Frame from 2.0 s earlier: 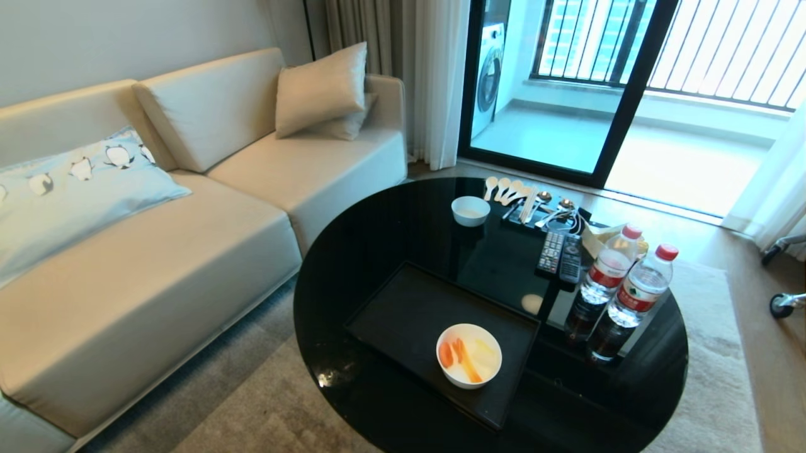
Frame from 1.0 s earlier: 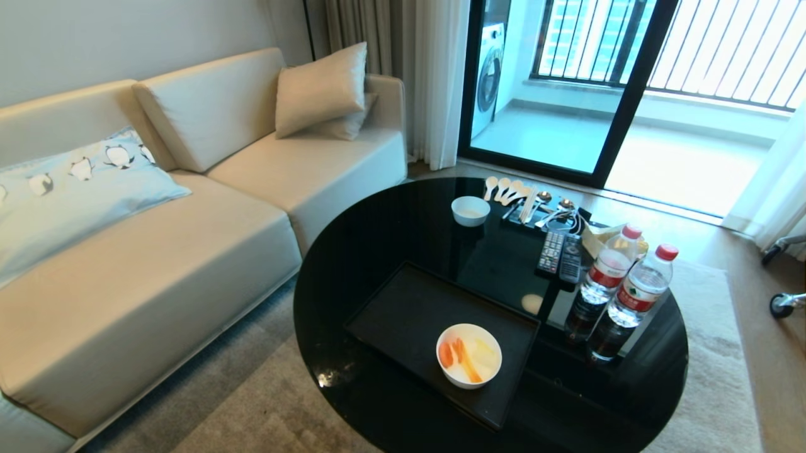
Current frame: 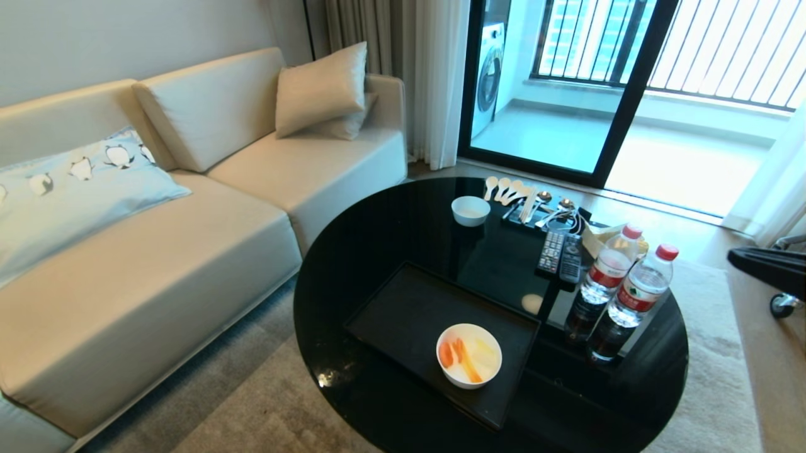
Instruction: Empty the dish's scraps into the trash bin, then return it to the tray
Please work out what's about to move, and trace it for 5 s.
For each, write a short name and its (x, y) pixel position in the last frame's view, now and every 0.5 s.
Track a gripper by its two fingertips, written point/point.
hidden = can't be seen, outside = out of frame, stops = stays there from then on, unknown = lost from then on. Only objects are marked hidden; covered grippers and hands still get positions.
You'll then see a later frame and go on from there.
robot's right gripper: (718, 253)/(720, 252) (576, 259)/(577, 258) (529, 301)/(530, 301) (500, 322)/(502, 322) (503, 341)/(504, 341) (487, 334)/(512, 332) (471, 337)/(515, 333) (465, 345)/(515, 340) (460, 337)/(511, 333) (488, 347)/(543, 345) (495, 368)/(554, 373)

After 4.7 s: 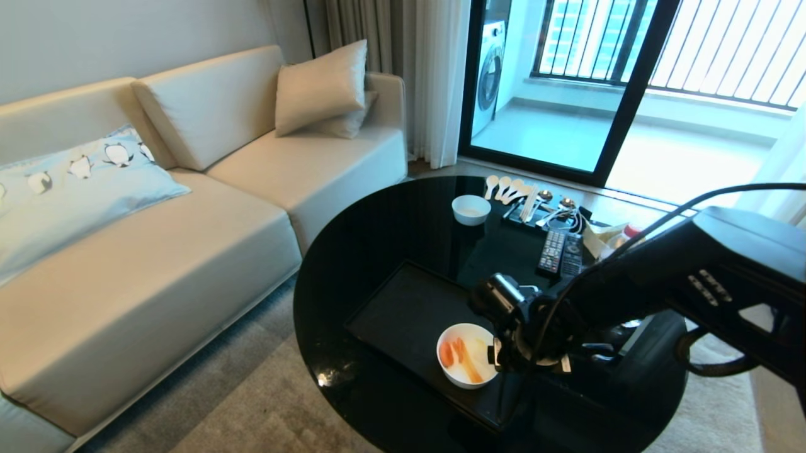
robot's right gripper: (496, 360)/(553, 361) (491, 373)/(551, 379) (494, 383)/(558, 393) (476, 382)/(541, 400) (462, 386)/(525, 409) (450, 372)/(508, 398) (453, 369)/(510, 396) (460, 352)/(513, 380) (471, 361)/(525, 388) (471, 366)/(525, 392) (482, 372)/(507, 385)

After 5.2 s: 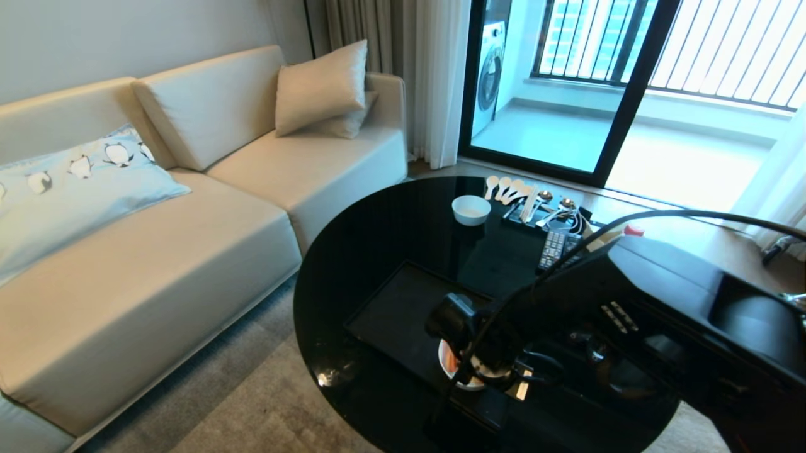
white bowl with food scraps: (470, 357) (472, 361) (470, 366) (486, 356) (503, 345) (571, 355) (648, 369) (696, 397) (734, 431) (739, 434) (741, 432)
robot's right gripper: (494, 378)/(495, 379) (496, 379)/(497, 380) (499, 372)/(501, 373) (510, 361)/(511, 362) (535, 356)/(536, 357) (609, 373)/(610, 374) (688, 388)/(690, 389) outside outside stops

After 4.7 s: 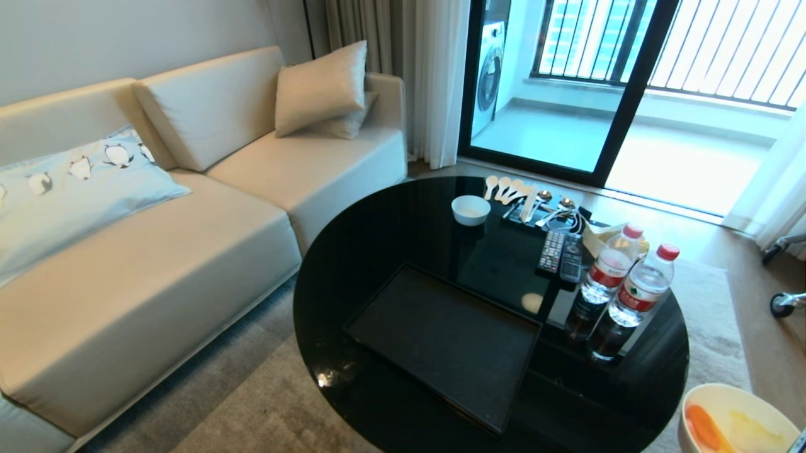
white bowl with food scraps: (739, 433) (742, 431) (744, 429) (746, 432) (747, 434) (752, 436) (756, 437) (756, 434) (757, 432) (758, 435) (759, 443)

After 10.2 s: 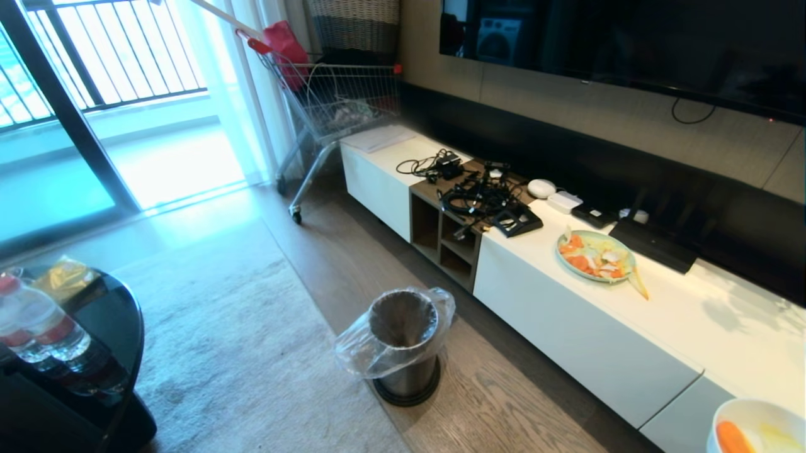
white bowl with food scraps: (768, 448) (766, 447) (759, 440) (746, 428) (733, 411) (718, 388) (704, 366) (682, 347) (662, 328) (650, 304) (622, 278)
robot's right gripper: outside outside outside outside (784, 431)/(787, 432) (769, 404)/(772, 405) (747, 374)/(749, 374) (725, 367)/(727, 368) (691, 317)/(693, 318) (684, 306)/(686, 306) (665, 281)/(667, 281)

